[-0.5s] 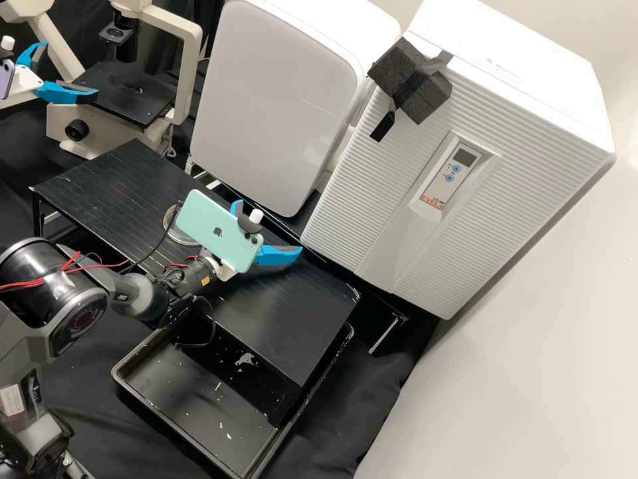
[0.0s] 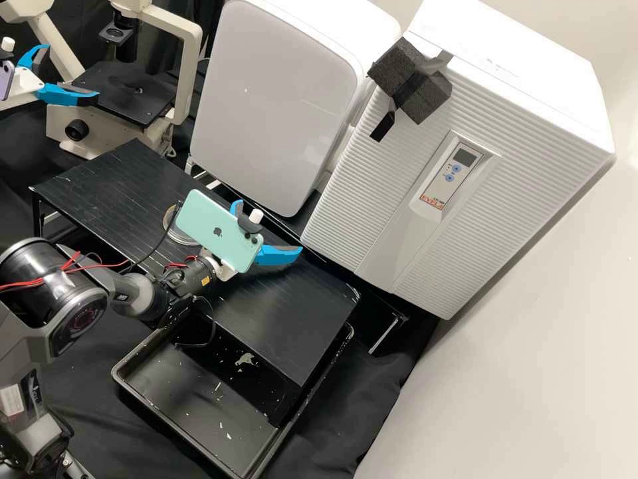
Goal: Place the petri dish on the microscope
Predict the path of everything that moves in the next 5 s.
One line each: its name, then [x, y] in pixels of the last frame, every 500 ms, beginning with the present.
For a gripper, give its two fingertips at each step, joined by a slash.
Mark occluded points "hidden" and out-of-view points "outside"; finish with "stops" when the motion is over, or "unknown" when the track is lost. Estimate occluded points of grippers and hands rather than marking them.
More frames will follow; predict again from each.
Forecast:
left gripper: [49, 45]/[100, 94] [98, 97]/[118, 153] [148, 150]/[135, 213] [173, 176]/[148, 240] [182, 184]/[156, 246] [192, 193]/[164, 251] [199, 196]/[172, 253] [204, 196]/[178, 251] [207, 196]/[183, 250] stops

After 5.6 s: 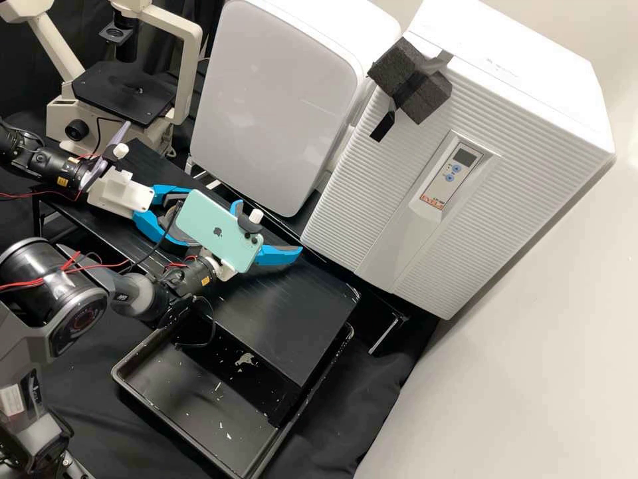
clear petri dish: [185, 224] [187, 222] [165, 181] [143, 141] [121, 101] [119, 90] [117, 79] [121, 79] stops
left gripper: [207, 205]/[188, 245] [208, 205]/[191, 242] [178, 163]/[173, 200] [149, 121]/[154, 158] [119, 79]/[136, 116] [114, 69]/[137, 104] [110, 59]/[139, 92] [113, 59]/[142, 93] [115, 60]/[146, 94] [93, 56]/[129, 97] [65, 59]/[109, 106]

